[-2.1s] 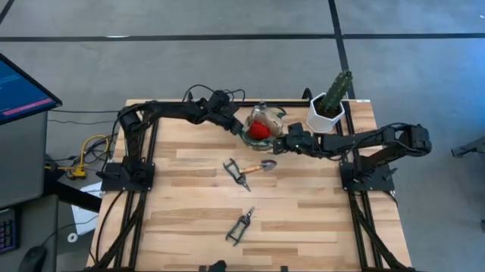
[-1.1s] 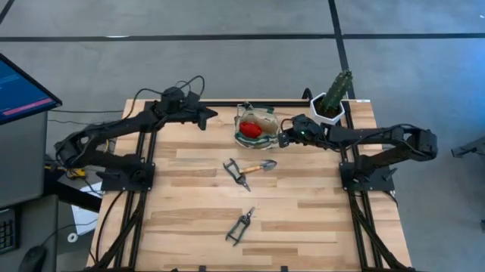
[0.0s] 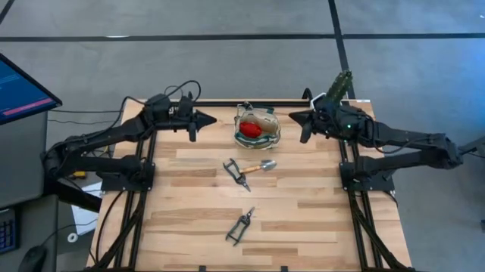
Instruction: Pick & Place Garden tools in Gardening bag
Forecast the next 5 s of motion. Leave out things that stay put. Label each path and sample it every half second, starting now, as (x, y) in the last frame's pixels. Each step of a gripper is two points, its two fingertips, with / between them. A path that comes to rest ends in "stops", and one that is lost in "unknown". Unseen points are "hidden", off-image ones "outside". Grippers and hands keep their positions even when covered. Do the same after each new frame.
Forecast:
robot's left gripper: (217, 120)/(217, 120) (221, 134)/(221, 134) (223, 148)/(223, 148) (223, 155)/(223, 155) (221, 167)/(221, 167) (220, 169)/(220, 169) (219, 170)/(219, 170) (218, 171)/(218, 171) (225, 173)/(225, 173) (224, 170)/(224, 170) (229, 172)/(229, 172)
robot's right gripper: (289, 114)/(289, 114) (272, 149)/(272, 149) (272, 162)/(272, 162) (277, 171)/(277, 171) (275, 172)/(275, 172) (274, 171)/(274, 171) (262, 176)/(262, 176) (247, 193)/(247, 193) (255, 187)/(255, 187) (268, 180)/(268, 180) (277, 173)/(277, 173)

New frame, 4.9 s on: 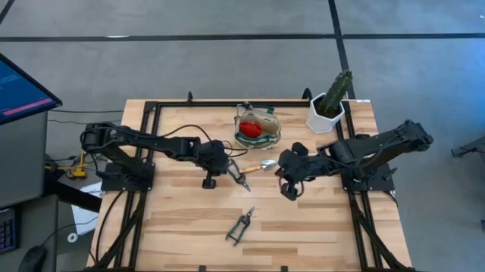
robot's left gripper: (226, 173)/(226, 173) (231, 168)/(231, 168) (229, 165)/(229, 166) (233, 163)/(233, 165) (233, 162)/(233, 167) (225, 166)/(225, 171) (230, 165)/(229, 170) (234, 166)/(233, 171) (234, 171)/(233, 176) stops
robot's right gripper: (275, 173)/(275, 173) (283, 178)/(283, 178) (286, 185)/(286, 185) stops

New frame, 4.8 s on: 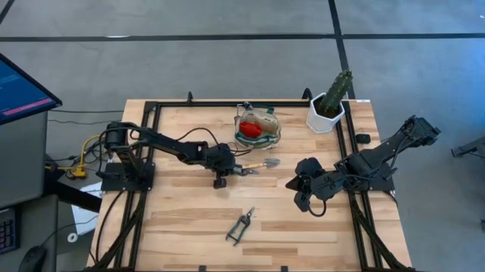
dark green pruning shears: (239, 170) (230, 175) (228, 158) (224, 134) (241, 138) (244, 132) stops
robot's left gripper: (233, 171)/(233, 172) (224, 176)/(224, 177) (221, 163)/(221, 164) (222, 140)/(223, 141) (237, 142)/(237, 143) (241, 135)/(241, 136) stops
robot's right gripper: (286, 185)/(286, 185) (286, 185)/(286, 185) (286, 185)/(286, 185) (280, 174)/(280, 174) (266, 154)/(266, 154) (259, 143)/(259, 143) (257, 142)/(259, 141) (250, 130)/(254, 127) (241, 130)/(243, 128) (243, 127)/(244, 127) (244, 126)/(244, 126)

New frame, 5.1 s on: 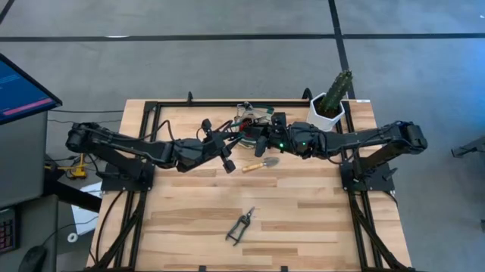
dark green pruning shears: (242, 130) (241, 131) (249, 130) (260, 128) (270, 127) (266, 130) (263, 133) stops
robot's left gripper: (239, 132)/(242, 136) (230, 122)/(235, 130) (214, 114)/(220, 123) (212, 117)/(217, 125) stops
robot's right gripper: (244, 126)/(244, 126) (244, 127)/(244, 126) (248, 126)/(249, 126) (261, 119)/(262, 118) (269, 111)/(270, 110) (264, 117)/(265, 116) (265, 123)/(265, 122) (264, 125)/(265, 124) (262, 129)/(265, 123) (257, 116)/(259, 112) (262, 121)/(263, 120)

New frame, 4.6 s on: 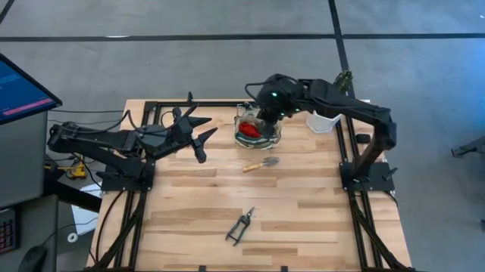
robot's left gripper: (212, 118)/(217, 127) (212, 119)/(217, 127) (219, 132)/(222, 141) (220, 133)/(223, 143) (225, 141)/(227, 150) (228, 145)/(230, 154) (228, 145)/(230, 155) (229, 146)/(230, 155) (228, 148)/(230, 157) (233, 153)/(235, 162) (245, 149)/(247, 157)
robot's right gripper: (258, 116)/(258, 114) (265, 122)/(265, 121) (264, 143)/(264, 143) (267, 157)/(267, 157) (270, 172)/(270, 172) (272, 180)/(272, 180) (271, 181)/(272, 181) (268, 173)/(269, 169) (270, 169)/(272, 161) (272, 170)/(274, 162) (279, 172)/(281, 165)

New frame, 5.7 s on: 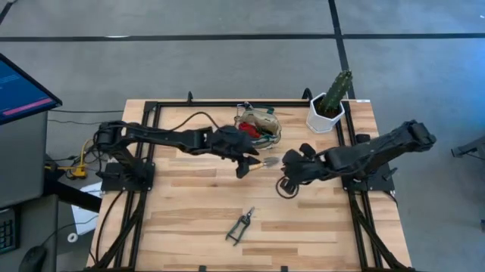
wooden-handled trowel: (261, 165) (261, 165) (261, 165) (261, 165) (261, 164) (262, 167) (265, 167) (261, 157) (253, 143) (245, 130) (244, 129)
robot's left gripper: (259, 154)/(260, 161) (250, 156)/(252, 163) (250, 159)/(252, 167) (249, 161)/(252, 169) (249, 162)/(252, 170) (251, 168)/(251, 170) (251, 176)/(251, 179) (248, 150)/(249, 152) (231, 133)/(232, 135) stops
robot's right gripper: (281, 168)/(283, 166) (283, 167)/(285, 164) (283, 167)/(285, 164) (284, 167)/(286, 164) (284, 167)/(286, 164) (284, 167)/(286, 164) (289, 172)/(290, 169) (291, 180)/(293, 177) (272, 167)/(274, 165) (263, 148)/(265, 146) (263, 133)/(263, 132)

